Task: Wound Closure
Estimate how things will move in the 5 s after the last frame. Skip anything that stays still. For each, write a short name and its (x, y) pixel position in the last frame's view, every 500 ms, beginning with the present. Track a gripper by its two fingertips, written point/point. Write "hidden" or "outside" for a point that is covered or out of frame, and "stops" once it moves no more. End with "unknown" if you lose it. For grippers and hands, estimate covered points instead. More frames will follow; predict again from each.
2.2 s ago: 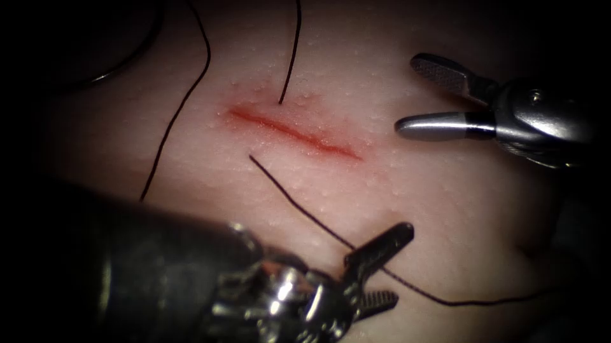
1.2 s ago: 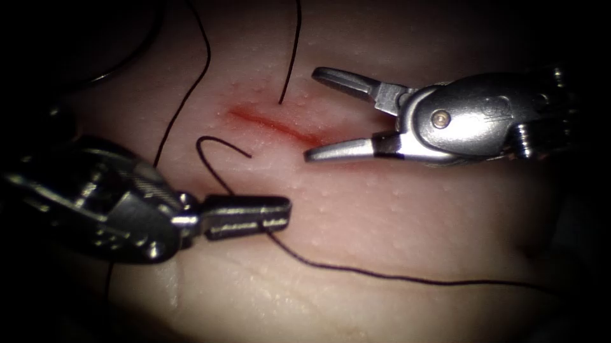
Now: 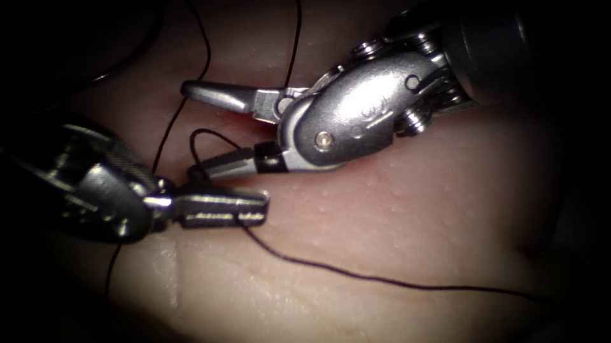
black suture thread: (263, 240) (259, 245) (258, 246) (271, 233) (293, 212) (315, 169) (314, 168) (312, 169) (312, 170) (301, 176) (243, 195)
left gripper: (266, 197)/(264, 217) (263, 203)/(260, 224) (262, 204)/(258, 225) (274, 190)/(269, 249) (295, 165)/(287, 288) (328, 174)/(307, 273) (379, 162)/(352, 253) (404, 154)/(377, 241) (418, 171)/(398, 230) (384, 202)/(381, 215) (248, 217)/(246, 233)
right gripper: (183, 89)/(189, 174) (168, 89)/(177, 175) (173, 121)/(177, 165) (208, 134)/(209, 149) (265, 123)/(266, 136) (279, 93)/(280, 105) (271, 93)/(271, 103) (264, 95)/(265, 107) (264, 95)/(265, 106) (269, 94)/(270, 105) (285, 105)/(285, 117)

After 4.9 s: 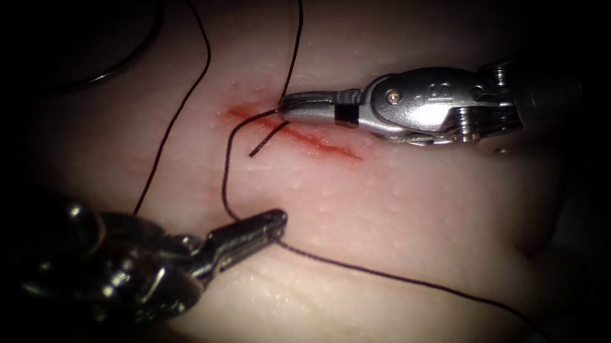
black suture thread: (253, 200) (228, 186) (218, 179) (215, 171) (234, 171) (237, 171) (239, 171) (239, 171) (238, 171) (234, 172) (224, 173)
left gripper: (283, 215)/(281, 232) (177, 209)/(176, 226) (132, 201)/(132, 218) (162, 226)/(161, 242) (239, 240)/(237, 257) (250, 236)/(248, 254) (255, 232)/(253, 250) (257, 229)/(255, 247) (255, 232)/(253, 251) (251, 226)/(249, 245) (245, 229)/(243, 249)
right gripper: (282, 100)/(282, 111) (290, 124)/(290, 136) (296, 136)/(296, 159) (312, 103)/(308, 178) (308, 66)/(304, 152) (240, 50)/(240, 137) (210, 40)/(214, 131) (192, 45)/(205, 140) (170, 63)/(189, 154) (136, 109)/(157, 183) (145, 148)/(150, 163)

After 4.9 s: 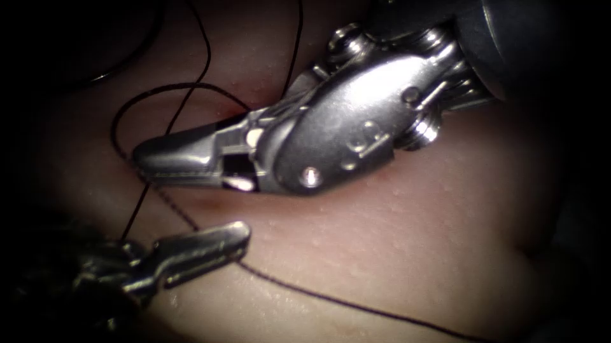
black suture thread: (224, 173) (225, 173) (227, 173) (230, 171) (233, 167) (235, 166) (233, 167) (243, 161) (255, 153) (263, 148) (263, 148)
left gripper: (246, 228)/(244, 248) (243, 233)/(242, 252) (249, 232)/(247, 250) (256, 232)/(253, 250) (261, 224)/(258, 242) (267, 219)/(264, 237) (268, 221)/(264, 238) (291, 207)/(282, 243) (318, 190)/(304, 249) (356, 183)/(336, 253) (380, 179)/(363, 236)
right gripper: (135, 154)/(139, 170) (181, 124)/(185, 156) (196, 106)/(202, 197) (208, 109)/(202, 175) (204, 114)/(194, 166) (187, 131)/(178, 175) (162, 165)/(158, 180) (163, 138)/(162, 147) (171, 96)/(170, 105) (174, 66)/(174, 74) (176, 67)/(176, 74)

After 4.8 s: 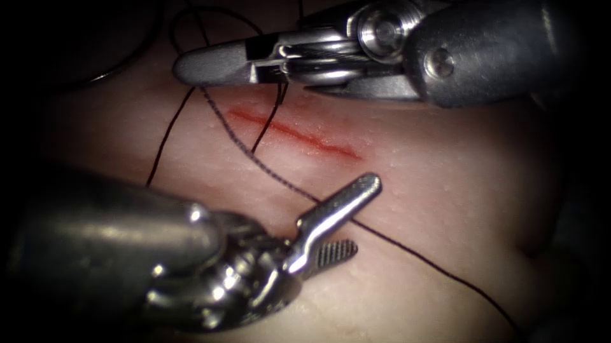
black suture thread: (263, 148) (264, 150) (263, 155) (245, 159) (222, 158) (195, 154) (184, 152) (203, 153) (232, 155) (261, 157) (276, 159)
left gripper: (375, 180)/(355, 248) (388, 178)/(375, 219) (330, 214)/(326, 237) (203, 236)/(203, 252) (101, 226)/(103, 242) (69, 222)/(72, 238) (70, 226)/(73, 242) (106, 209)/(108, 225) (158, 180)/(160, 195) (210, 151)/(211, 164) (242, 158)/(244, 172)
right gripper: (176, 64)/(176, 71) (178, 71)/(178, 78) (208, 69)/(208, 77) (236, 91)/(236, 99) (244, 111)/(244, 119) (267, 106)/(266, 142) (297, 55)/(295, 84) (282, 33)/(280, 44) (242, 45)/(241, 57) (202, 57)/(202, 70) (190, 40)/(173, 92)

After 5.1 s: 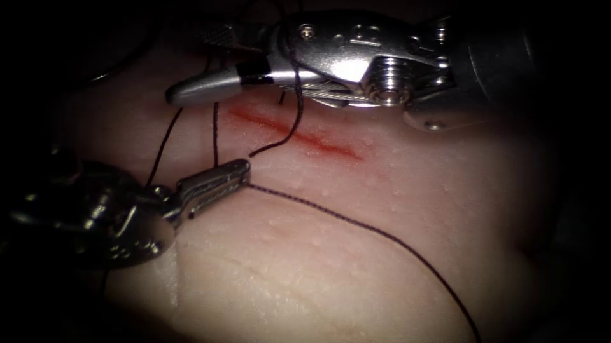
black suture thread: (277, 160) (272, 167) (284, 157) (286, 148) (284, 146) (284, 143) (279, 145) (267, 153) (266, 156) (270, 156) (283, 153)
left gripper: (246, 164)/(248, 178) (239, 174)/(237, 192) (236, 75)/(234, 96) (252, 28)/(250, 47) (250, 13)/(248, 31) (236, 22)/(234, 40) (196, 38)/(197, 53) (164, 60)/(164, 75) (158, 57)/(158, 70) (164, 45)/(163, 59) (193, 26)/(193, 42)
right gripper: (191, 33)/(168, 97) (169, 54)/(163, 124) (169, 100)/(169, 159) (163, 124)/(170, 174) (162, 136)/(173, 189) (163, 98)/(177, 182) (176, 75)/(188, 158) (198, 70)/(212, 146) (216, 75)/(232, 157) (222, 85)/(240, 170) (211, 100)/(229, 185)

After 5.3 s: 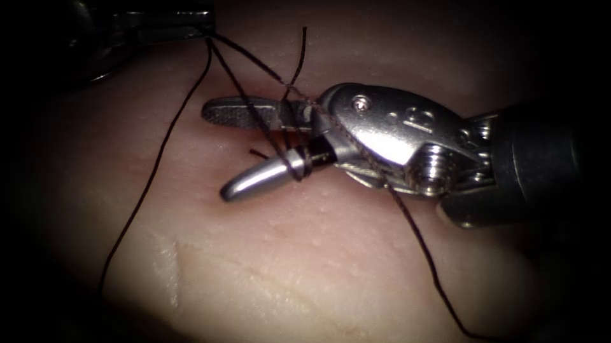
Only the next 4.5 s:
black suture thread: (291, 151) (298, 147) (300, 145) (300, 143) (291, 151) (283, 159) (291, 151) (310, 143) (312, 141) (298, 145)
left gripper: (213, 13)/(212, 30) (241, 11)/(240, 28) (228, 26)/(227, 43) (215, 40)/(215, 58) (208, 58)/(208, 75) (201, 75)/(201, 92) (209, 48)/(210, 66) (245, 18)/(246, 36) (248, 35)/(248, 53) (237, 57)/(237, 75)
right gripper: (203, 111)/(222, 194) (204, 104)/(223, 188) (218, 84)/(235, 166) (230, 65)/(246, 146) (229, 66)/(247, 146) (227, 67)/(247, 146) (235, 71)/(253, 151) (229, 81)/(249, 163) (229, 71)/(249, 156) (235, 52)/(255, 135)

